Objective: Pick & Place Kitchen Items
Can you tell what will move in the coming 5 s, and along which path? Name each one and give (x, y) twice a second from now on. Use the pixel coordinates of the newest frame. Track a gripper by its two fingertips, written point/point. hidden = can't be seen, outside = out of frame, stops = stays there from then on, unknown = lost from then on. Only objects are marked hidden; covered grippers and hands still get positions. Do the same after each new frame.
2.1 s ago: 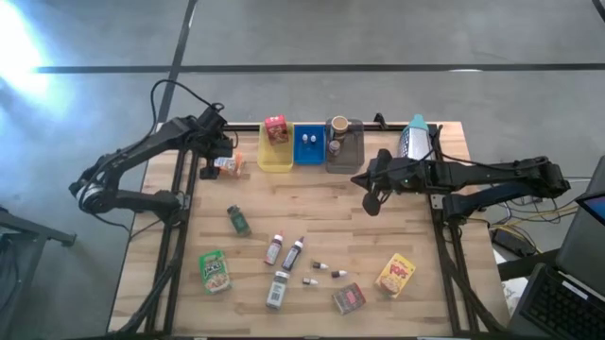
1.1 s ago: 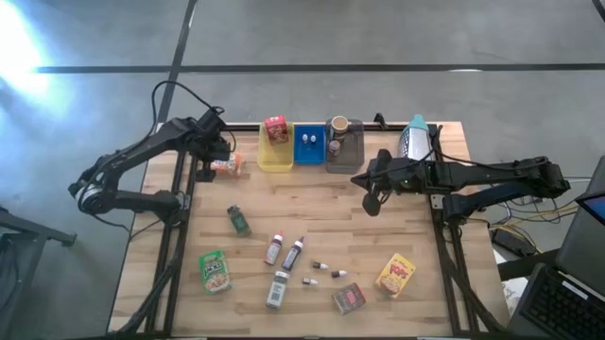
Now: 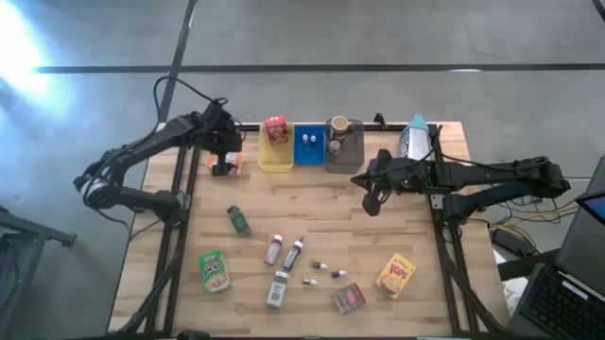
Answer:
orange cereal box: (224, 164) (224, 164) (223, 164) (223, 163) (222, 162) (222, 162) (220, 164) (221, 164) (222, 165) (227, 169) (245, 172)
robot's left gripper: (239, 145)/(237, 167) (238, 146)/(234, 168) (233, 146)/(231, 166) (234, 153)/(229, 172) (232, 148)/(227, 167) (231, 150)/(226, 169) (232, 156)/(228, 174) (233, 158)/(229, 177) (232, 157)/(228, 174) (237, 162)/(234, 179) (255, 160)/(254, 180)

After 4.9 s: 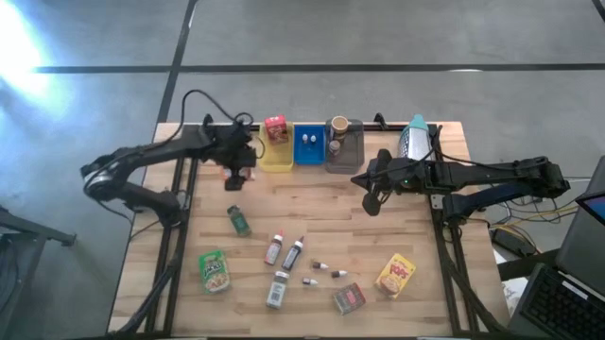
orange cereal box: (238, 171) (286, 177) (302, 186) (310, 195) stops
robot's left gripper: (249, 160)/(248, 179) (294, 165)/(295, 188) (306, 176)/(307, 197) (312, 185)/(313, 205) (312, 186)/(313, 206) (312, 184)/(313, 206) (312, 182)/(313, 205) (313, 180)/(313, 204) (307, 173)/(306, 199) (282, 171)/(282, 195) (269, 166)/(270, 191)

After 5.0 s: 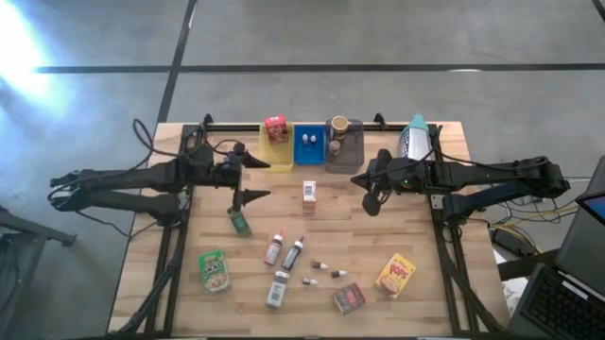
robot's left gripper: (270, 166)/(270, 191) (258, 163)/(260, 189) (251, 162)/(254, 187) stops
robot's right gripper: (351, 180)/(351, 180) (343, 178)/(343, 178) (330, 181)/(331, 177) (323, 193)/(329, 172) (319, 199)/(323, 176) (319, 203)/(320, 179) (322, 223)/(326, 199) (323, 221)/(341, 202) (314, 216)/(331, 202) (304, 207)/(322, 193) (294, 210)/(316, 199)

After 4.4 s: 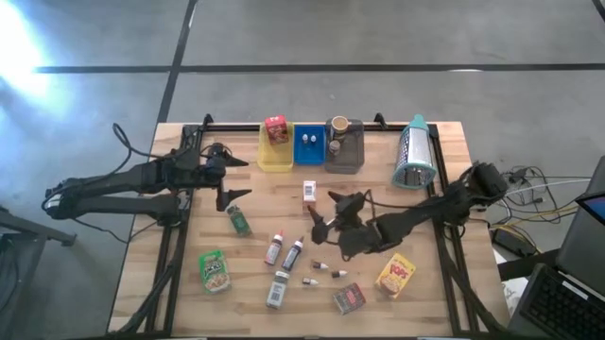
robot's right gripper: (309, 205)/(327, 192) (294, 210)/(315, 198) (294, 208)/(316, 200) (295, 205)/(316, 198) (294, 210)/(316, 203) (299, 218)/(320, 209) (300, 210)/(322, 202) (298, 202)/(320, 196) (299, 194)/(320, 189) (303, 193)/(316, 190) (305, 193)/(314, 191)

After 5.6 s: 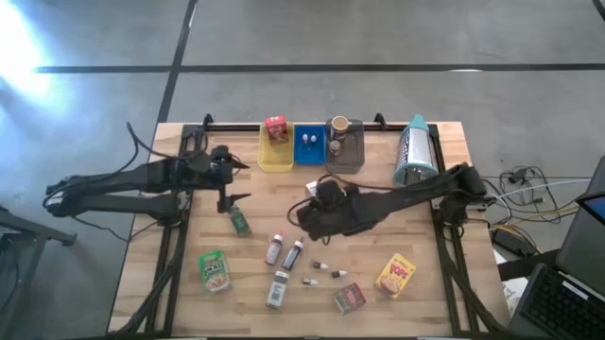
orange cereal box: (315, 198) (333, 204) (342, 210) (343, 222) (343, 224) (342, 226) (342, 227) (342, 227) (341, 226) (330, 215) (303, 191)
robot's left gripper: (249, 167)/(251, 193) (262, 177)/(261, 201) (287, 186)/(288, 198) (320, 211)/(319, 204) (321, 234)/(324, 222) (331, 243)/(335, 230) (339, 246)/(343, 233) (342, 243)/(345, 234) (343, 240)/(344, 235) (342, 231)/(343, 226) (304, 198)/(307, 205)
robot's right gripper: (312, 198)/(321, 194) (331, 199)/(338, 195) (342, 203)/(348, 198) (342, 214)/(347, 209) (342, 217)/(346, 212) (340, 218)/(344, 213) (341, 218)/(344, 214) (340, 218)/(344, 214) (340, 221)/(344, 214) (353, 207)/(357, 196) (373, 181)/(380, 169)

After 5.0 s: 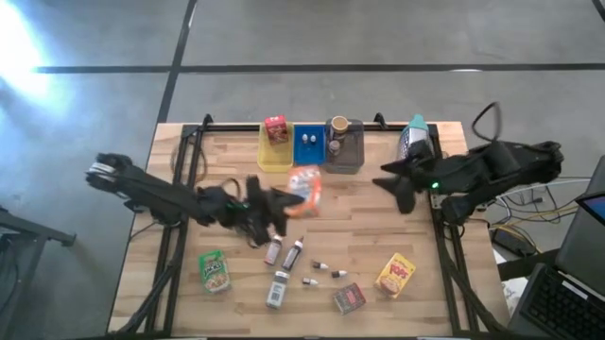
orange cereal box: (303, 191) (302, 202) (309, 202) (318, 198) (321, 197) (320, 196) (321, 190) (303, 170) (294, 162) (285, 154) (276, 145)
robot's left gripper: (304, 198)/(307, 205) (293, 207)/(295, 216) (308, 213)/(310, 217) (318, 202)/(321, 207) (323, 206)/(326, 211) (322, 205)/(325, 210) (322, 199)/(324, 204) (304, 165)/(307, 175) (288, 142)/(290, 152) (281, 138)/(281, 147) (278, 137)/(278, 145)
robot's right gripper: (373, 181)/(380, 169) (347, 189)/(350, 183) (343, 187)/(343, 187) (341, 198)/(341, 198) (340, 202)/(340, 202) (339, 204)/(339, 204) (354, 189)/(354, 189) (394, 173)/(394, 173) (393, 183)/(393, 183) (386, 192)/(386, 192) (382, 192)/(382, 192)

